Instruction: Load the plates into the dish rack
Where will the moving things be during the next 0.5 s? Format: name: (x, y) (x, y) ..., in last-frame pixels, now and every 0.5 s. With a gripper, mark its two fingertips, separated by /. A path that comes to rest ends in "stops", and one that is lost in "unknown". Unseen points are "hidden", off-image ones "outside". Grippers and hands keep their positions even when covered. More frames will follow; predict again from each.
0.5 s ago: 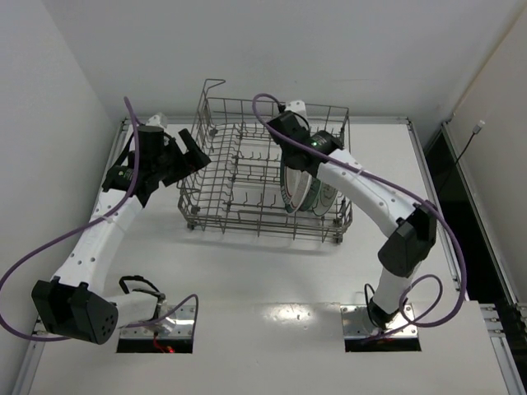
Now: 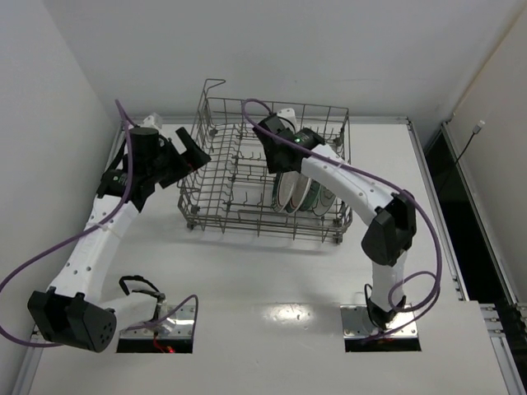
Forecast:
robot's left gripper: (185, 171)/(209, 157) (157, 145)/(185, 129)
robot's right gripper: (282, 163)/(302, 161) (369, 145)/(390, 154)

